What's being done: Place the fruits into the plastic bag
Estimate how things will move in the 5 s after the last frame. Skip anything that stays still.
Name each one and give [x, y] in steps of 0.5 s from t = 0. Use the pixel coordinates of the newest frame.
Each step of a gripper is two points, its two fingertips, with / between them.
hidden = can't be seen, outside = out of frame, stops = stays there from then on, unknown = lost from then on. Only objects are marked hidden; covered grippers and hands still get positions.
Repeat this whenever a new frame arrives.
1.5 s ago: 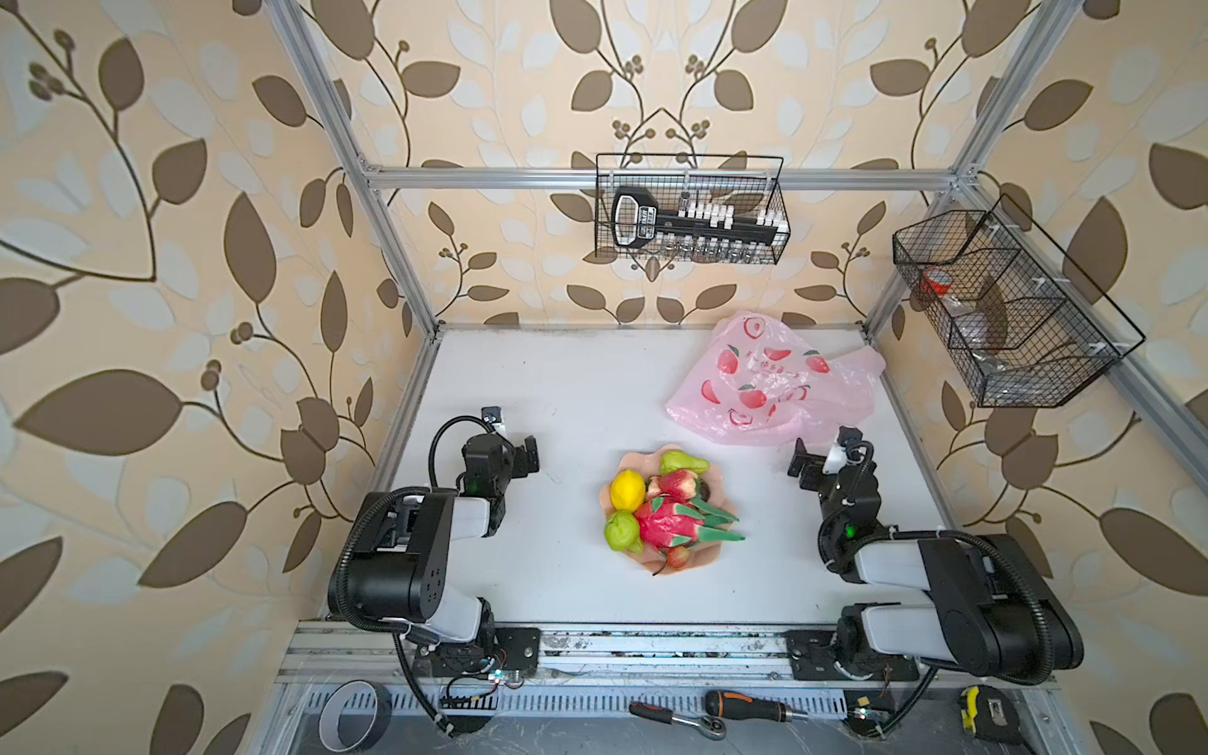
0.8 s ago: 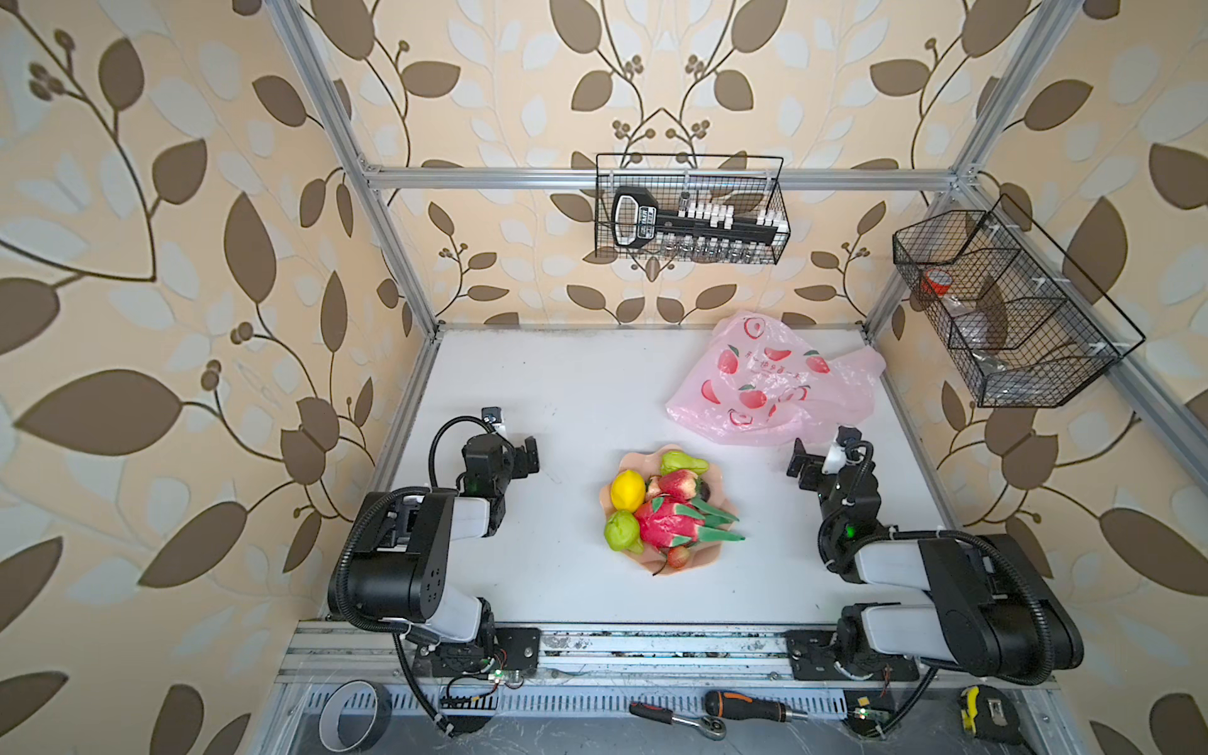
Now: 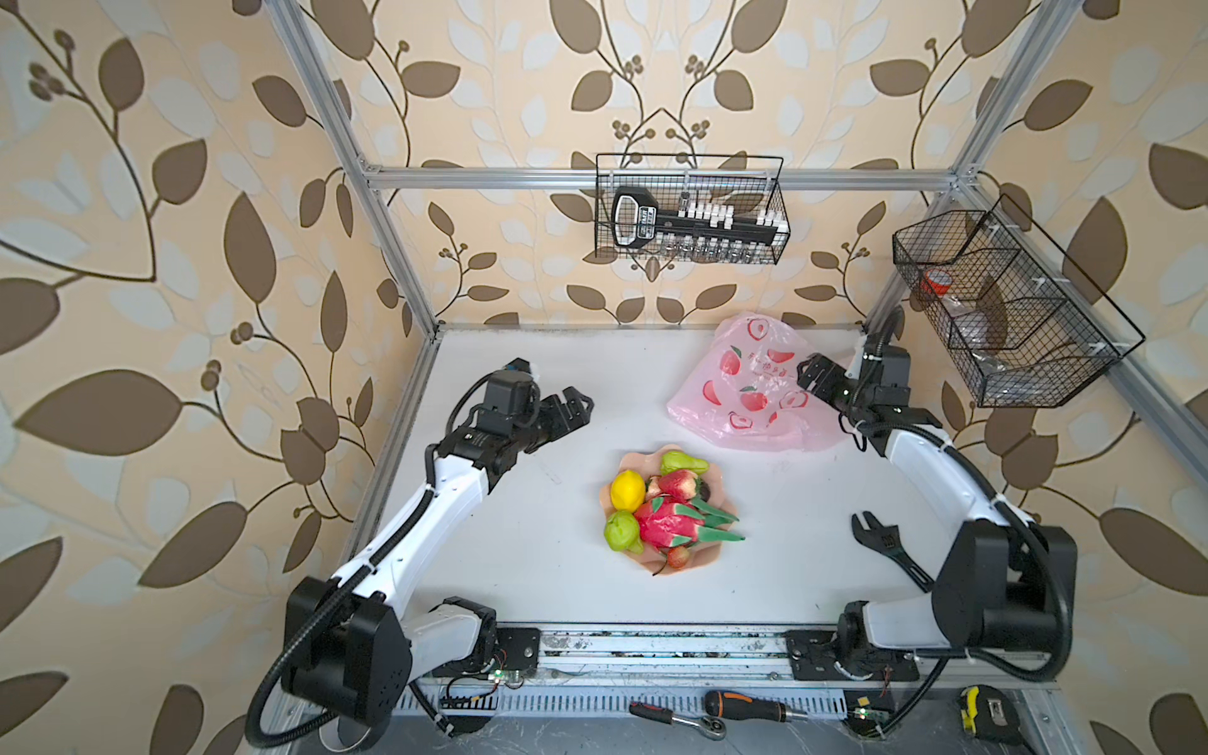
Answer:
pink plastic bag: [764, 389] [764, 391] [764, 393] [764, 393] [664, 353] [583, 389] [512, 438] [493, 457] [493, 457] [495, 458] [509, 463]
robot's left gripper: [552, 422]/[589, 402] [621, 403]/[653, 377] [662, 414]/[694, 393] [679, 412]/[686, 408] [585, 356]/[586, 356] [489, 359]/[491, 358] [405, 370]/[446, 346] [496, 356]/[546, 343] [522, 421]/[570, 433] [522, 437]/[544, 445] [520, 434]/[521, 435]
robot's right gripper: [800, 366]/[837, 390] [783, 414]/[814, 445] [792, 417]/[824, 451] [777, 443]/[792, 467] [694, 396]/[695, 397] [557, 436]/[557, 437] [501, 476]/[523, 502] [692, 406]/[725, 422] [692, 465]/[731, 470] [688, 464]/[724, 466] [674, 483]/[708, 477]

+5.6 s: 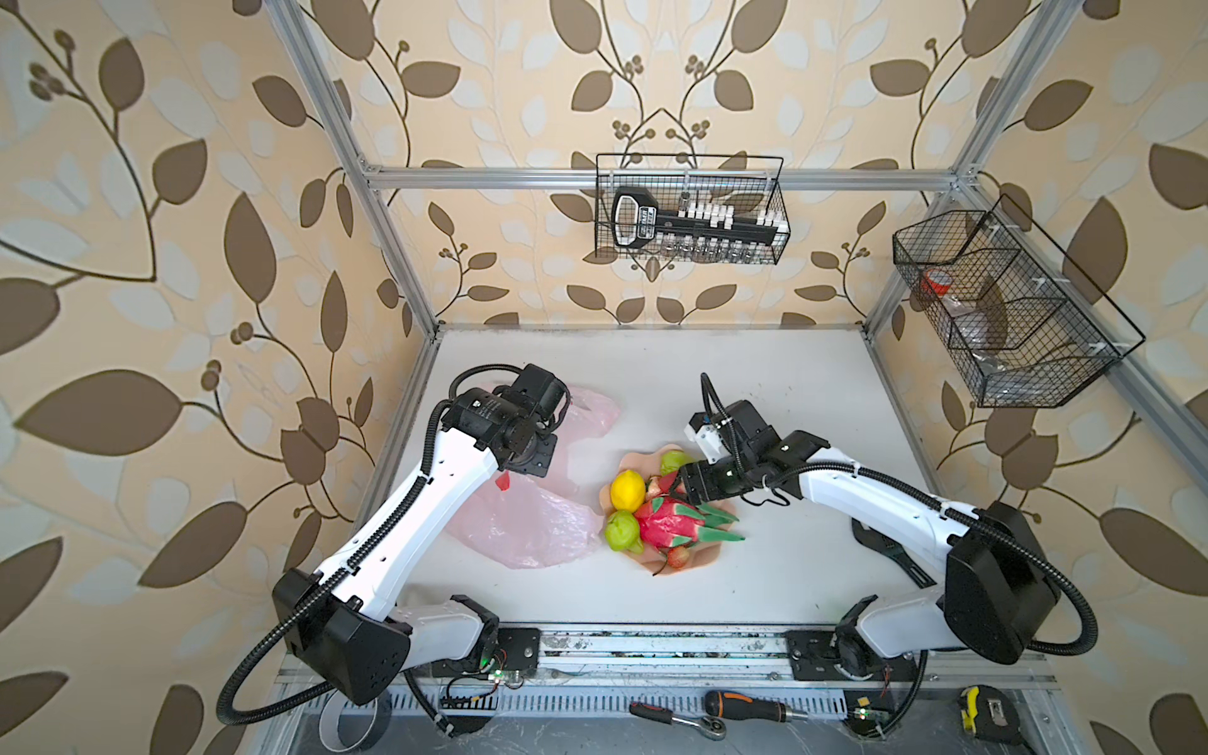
pink plastic bag: [527, 479] [531, 480] [535, 481] [539, 482] [546, 487] [550, 485] [553, 485] stops
red peach: [676, 485] [676, 484] [683, 475] [698, 445] [630, 464] [570, 478] hidden hidden hidden hidden hidden
robot's left gripper: [523, 455]/[525, 455] [527, 457]/[528, 457] [527, 462]/[528, 462] [535, 464]/[536, 464] [540, 461]/[541, 461] [545, 457]/[546, 457] [552, 450]/[553, 450] [547, 457]/[548, 457] stops
robot's right gripper: [670, 493]/[702, 486] [671, 490]/[695, 485] [676, 480]/[696, 476] [697, 445]/[707, 457] [633, 460]/[643, 475] [543, 481]/[555, 495] [524, 472]/[554, 499] [550, 472]/[580, 497] [644, 445]/[675, 465] [705, 485]/[751, 485] [677, 483]/[720, 463]

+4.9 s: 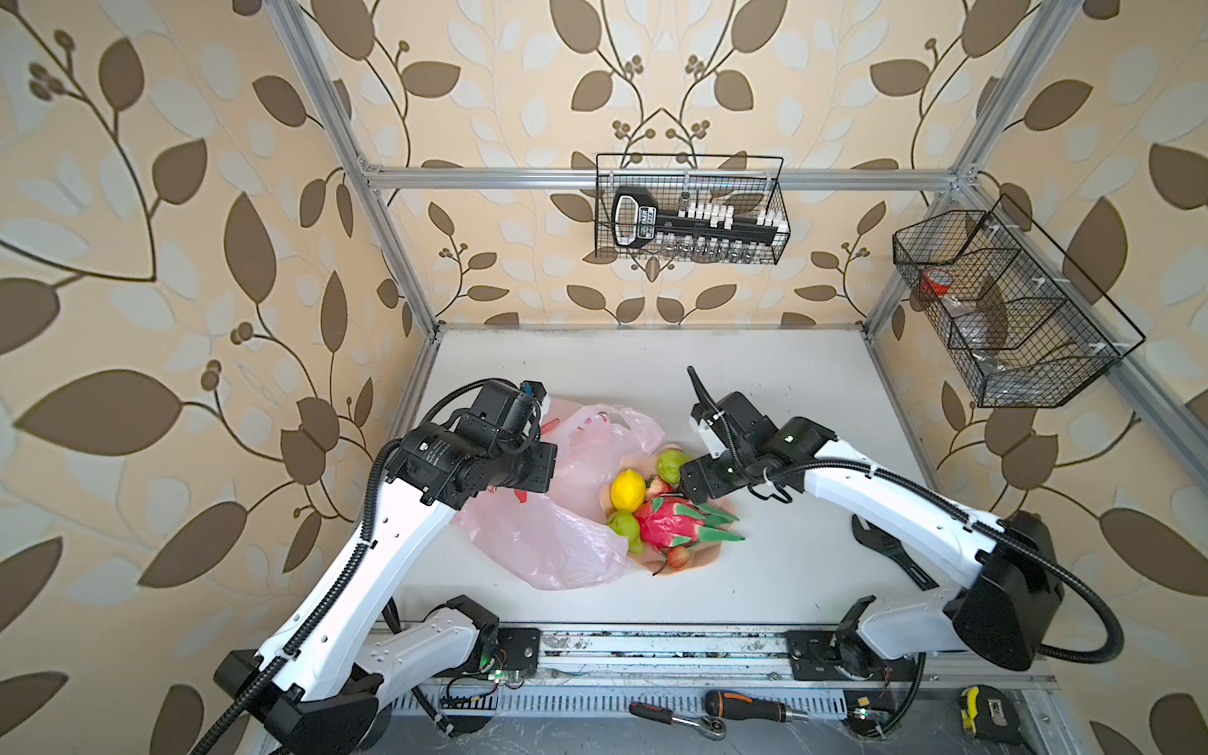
green pear: [676, 464] hidden hidden hidden [681, 454] [701, 435] [705, 440] [683, 477] [639, 495] [585, 500] [559, 504]
robot's right gripper: [682, 487]/[726, 469] [659, 474]/[697, 448] [660, 476]/[692, 452] [665, 472]/[686, 457] [667, 461]/[687, 448] [683, 437]/[706, 430] [700, 429]/[716, 437] [679, 466]/[689, 480] [645, 478]/[655, 493] [573, 485]/[585, 499] [521, 491]/[534, 505]

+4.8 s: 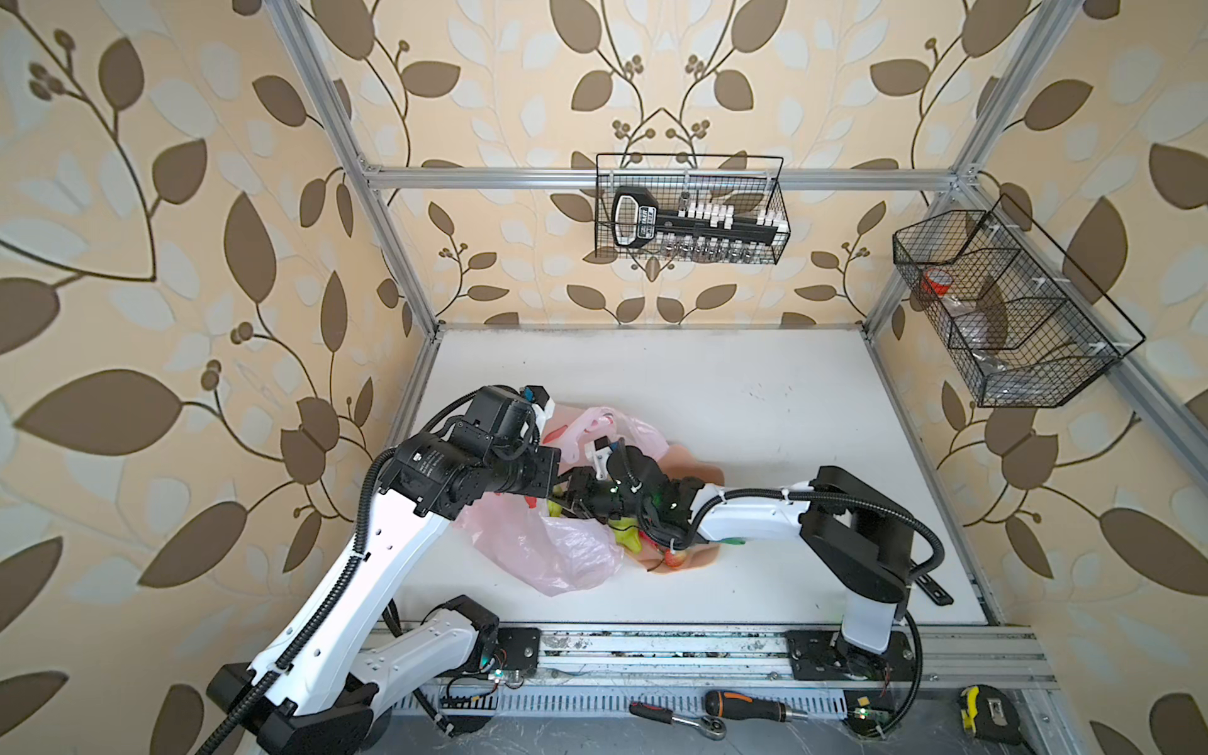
robot's right gripper: [540, 490]/[552, 504] [507, 495]/[520, 509] [501, 502]/[514, 516] [499, 503]/[522, 525] [503, 500]/[528, 522] [524, 498]/[551, 519] [544, 482]/[574, 499] [574, 492]/[612, 500] [586, 496]/[628, 493] [590, 512]/[632, 505] [594, 521]/[636, 509]

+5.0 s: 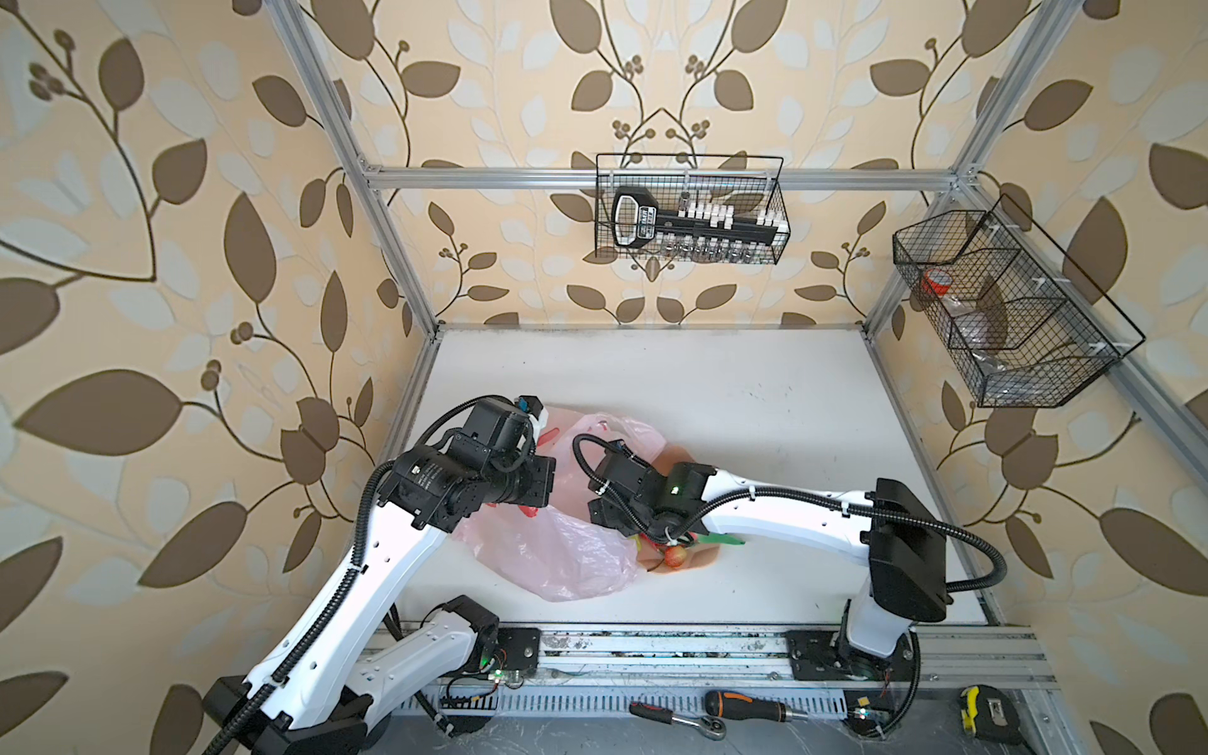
round green fruit: hidden hidden hidden hidden [625, 517] [627, 510] [620, 505] [608, 505] [580, 504] hidden hidden
robot's right gripper: [594, 521]/[636, 509] [598, 524]/[638, 510] [599, 526]/[636, 512] [607, 526]/[635, 515] [605, 514]/[633, 505] [622, 500]/[647, 500] [608, 492]/[630, 495] [596, 494]/[616, 499] [569, 500]/[589, 505] [541, 503]/[561, 510] [528, 502]/[548, 510]

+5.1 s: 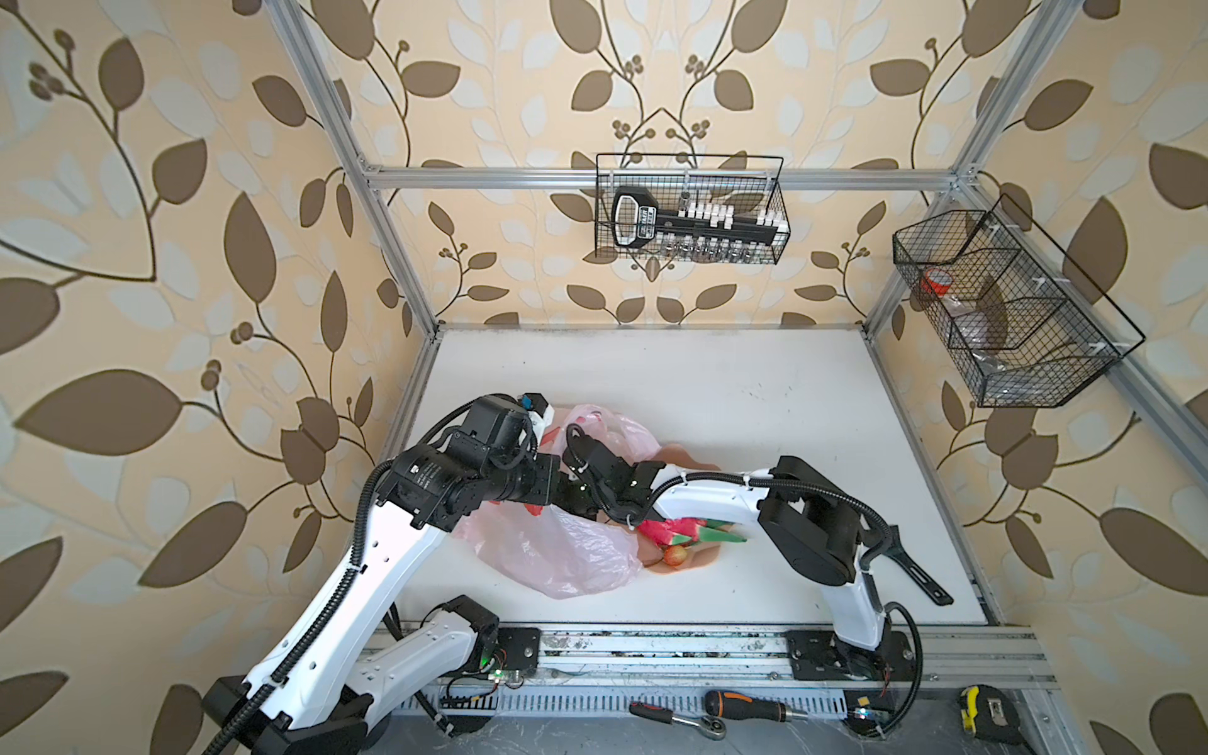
robot's right gripper: [529, 503]/[549, 511] [525, 504]/[553, 515] [527, 503]/[559, 516] [544, 495]/[577, 508] [568, 489]/[605, 498] [607, 492]/[647, 494] [627, 495]/[670, 491] [624, 502]/[668, 494] [614, 491]/[657, 480] stops

